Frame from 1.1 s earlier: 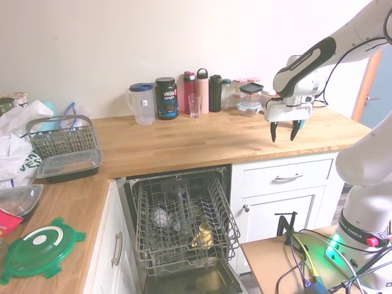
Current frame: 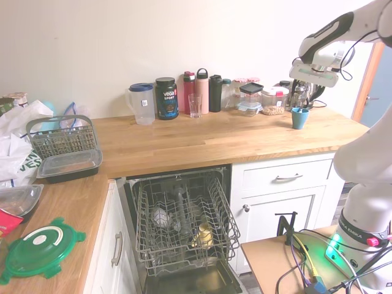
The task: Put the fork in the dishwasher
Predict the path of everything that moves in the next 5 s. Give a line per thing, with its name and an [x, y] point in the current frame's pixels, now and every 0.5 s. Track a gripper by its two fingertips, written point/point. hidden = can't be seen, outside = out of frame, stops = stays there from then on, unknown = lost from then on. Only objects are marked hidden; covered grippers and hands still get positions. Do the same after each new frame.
silver fork: [300, 113] [300, 113] [300, 113] [300, 113] [300, 113] [300, 113] [300, 113] [300, 112] [306, 104] [307, 95] [277, 112]
robot gripper: [292, 96]/[311, 101] [294, 95]/[311, 101] [294, 95]/[310, 101] [292, 97]/[308, 104] [292, 98]/[307, 105] [294, 100]/[304, 104] [296, 102]/[301, 104] [299, 101]/[301, 102] [306, 92]/[308, 93] [308, 82]/[310, 82] [273, 97]/[274, 98]

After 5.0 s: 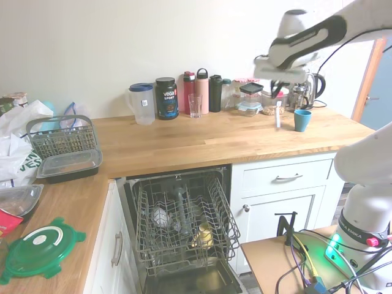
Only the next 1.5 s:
silver fork: [277, 112] [243, 146] [209, 179] [181, 206]
robot gripper: [273, 97]/[274, 98] [238, 131]/[241, 131] [204, 165]/[207, 165] [177, 192]/[180, 192]

